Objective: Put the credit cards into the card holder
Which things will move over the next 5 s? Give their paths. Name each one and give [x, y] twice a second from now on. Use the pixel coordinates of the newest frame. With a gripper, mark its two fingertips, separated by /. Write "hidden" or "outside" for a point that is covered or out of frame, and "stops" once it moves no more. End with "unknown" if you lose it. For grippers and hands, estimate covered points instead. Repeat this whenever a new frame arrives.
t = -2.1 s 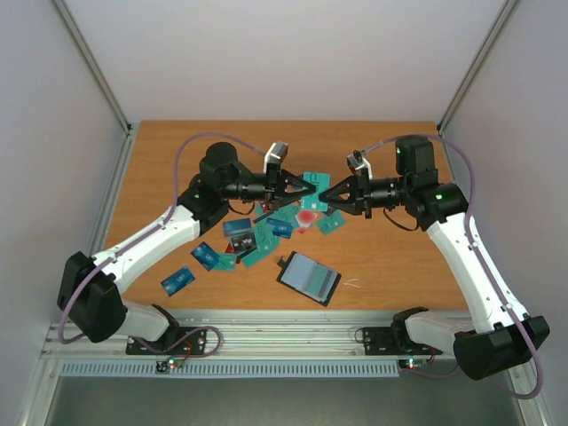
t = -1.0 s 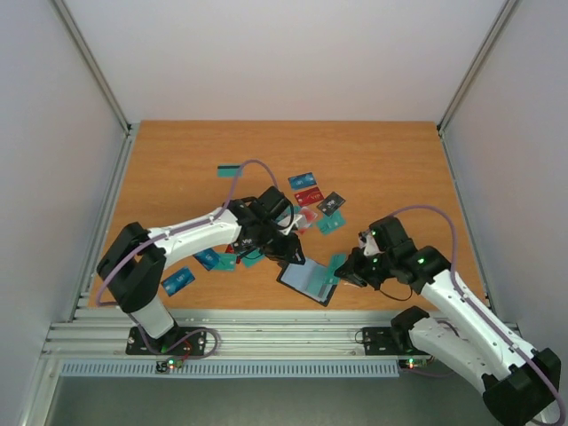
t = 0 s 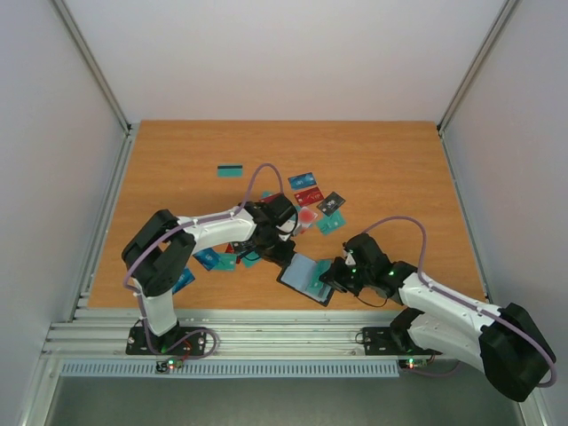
teal credit card: [320, 273] [313, 272] [309, 270] [313, 268] [314, 271] [311, 273] [306, 271] [302, 271] stops
black card holder: [308, 279] [308, 279] [306, 276] [305, 277] [303, 277] [300, 275] [297, 273] stops
robot's left gripper: [287, 265]/[290, 266] [284, 268]/[286, 269] [279, 263]/[284, 266] [292, 264]/[298, 266] [291, 269]/[294, 270] [288, 265]/[291, 266] [285, 265]/[288, 267] [269, 255]/[281, 259] [269, 261]/[275, 264] [272, 263]/[274, 264] [273, 263]/[275, 264]
robot's right gripper: [320, 280]/[320, 280] [313, 278]/[313, 278] [308, 276]/[308, 276] [311, 274]/[311, 274] [317, 280]/[317, 280] [311, 280]/[311, 280] [306, 277]/[306, 277] [304, 276]/[304, 276] stops

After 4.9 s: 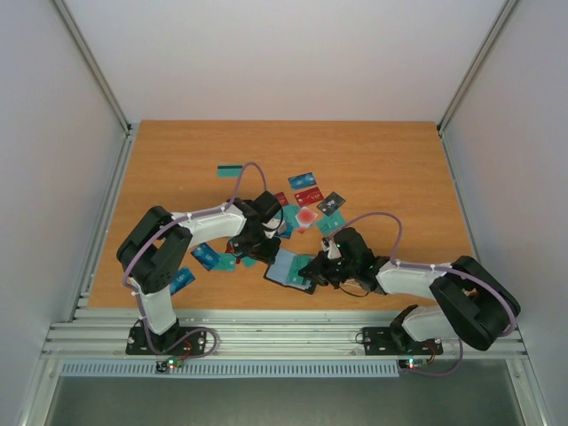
robot's right gripper: [299, 275]/[299, 275] [301, 276]/[301, 276] [302, 279]/[302, 279] [302, 279]/[302, 279] [300, 278]/[300, 278] [301, 276]/[301, 276] [301, 275]/[301, 275] [296, 273]/[296, 273] [294, 276]/[299, 277] [289, 275]/[303, 273] [287, 278]/[301, 275]

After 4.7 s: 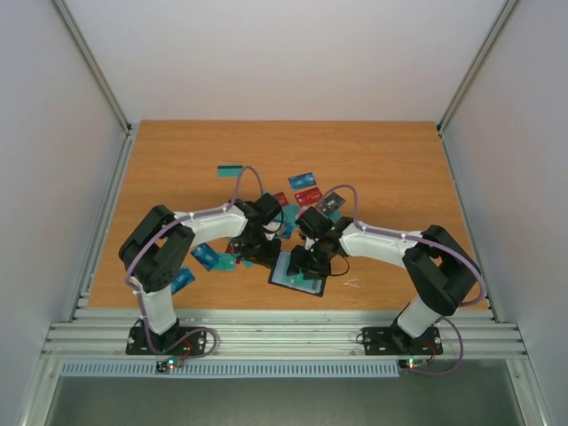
robot's left gripper: [274, 268]/[276, 268] [274, 268]/[275, 268] [274, 268]/[275, 268] [272, 269]/[273, 270] [273, 258]/[279, 259] [284, 255]/[293, 256] [280, 262]/[290, 264] [279, 265]/[291, 267] stops
robot's right gripper: [288, 278]/[303, 276] [281, 277]/[295, 274] [281, 277]/[295, 273] [281, 276]/[294, 269] [286, 269]/[297, 263] [294, 262]/[302, 260] [293, 264]/[296, 263] [293, 267]/[296, 266] stops

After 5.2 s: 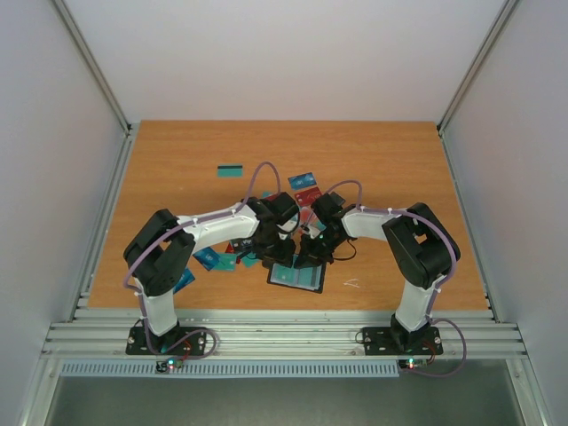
teal credit card: [285, 269] [285, 269] [285, 269] [285, 269] [288, 269] [292, 269] [297, 270] [306, 267] stops
robot's left gripper: [277, 263]/[292, 268] [278, 264]/[293, 268] [278, 264]/[293, 268] [279, 265]/[293, 269] [281, 265]/[293, 268] [288, 263]/[296, 265] [294, 265]/[296, 265] [298, 260]/[298, 260] [316, 267]/[329, 269] [307, 253]/[326, 254] [217, 246]/[240, 244]
robot's right gripper: [295, 268]/[295, 268] [296, 268]/[296, 268] [296, 268]/[296, 268] [296, 268]/[296, 268] [296, 268]/[296, 268] [296, 269]/[296, 269] [301, 270]/[301, 270] [314, 260]/[315, 259] [340, 261]/[345, 261] [343, 258]/[352, 257] [323, 247]/[332, 246]

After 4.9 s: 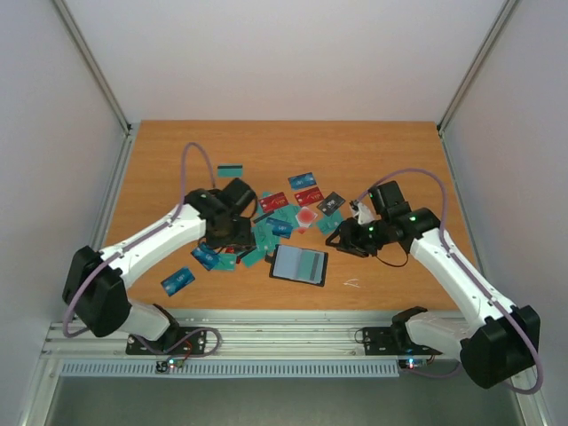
blue credit card: [177, 281] [177, 281] [177, 281] [177, 281] [177, 281] [179, 283] [180, 284] [180, 284] [185, 287] [195, 295] [199, 300]
robot's left gripper: [226, 244]/[248, 243] [178, 261]/[199, 251] [175, 277]/[193, 264] [174, 264]/[191, 251] [176, 275]/[191, 263] [185, 285]/[200, 272] [176, 276]/[192, 264] [176, 275]/[191, 264] [183, 278]/[198, 268] [191, 288]/[205, 276] [196, 294]/[210, 281]
robot's right gripper: [326, 247]/[335, 246] [310, 257]/[319, 256] [314, 262]/[323, 260] [320, 267]/[329, 265] [326, 275]/[334, 272] [325, 285]/[333, 282] [325, 285]/[334, 283] [327, 286]/[335, 283] [329, 287]/[337, 285] [332, 295]/[340, 293] [315, 295]/[323, 295]

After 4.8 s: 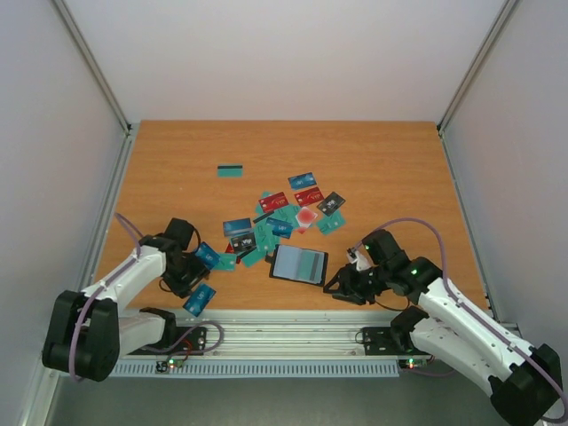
robot's left gripper: [195, 293]/[209, 281] [195, 295]/[211, 281] [190, 277]/[208, 262] [168, 247]/[189, 234] [181, 254]/[201, 241] [183, 254]/[202, 241] [182, 254]/[202, 241] [176, 253]/[197, 241] [174, 285]/[195, 274] [185, 286]/[200, 273] [186, 289]/[199, 279]
robot's right gripper: [325, 294]/[332, 294] [281, 303]/[289, 302] [220, 315]/[230, 314] [203, 313]/[215, 313] [196, 313]/[210, 314] [191, 314]/[204, 315] [193, 313]/[195, 314] [194, 313]/[200, 313] [198, 309]/[209, 309] [198, 307]/[209, 308] [214, 288]/[225, 289]

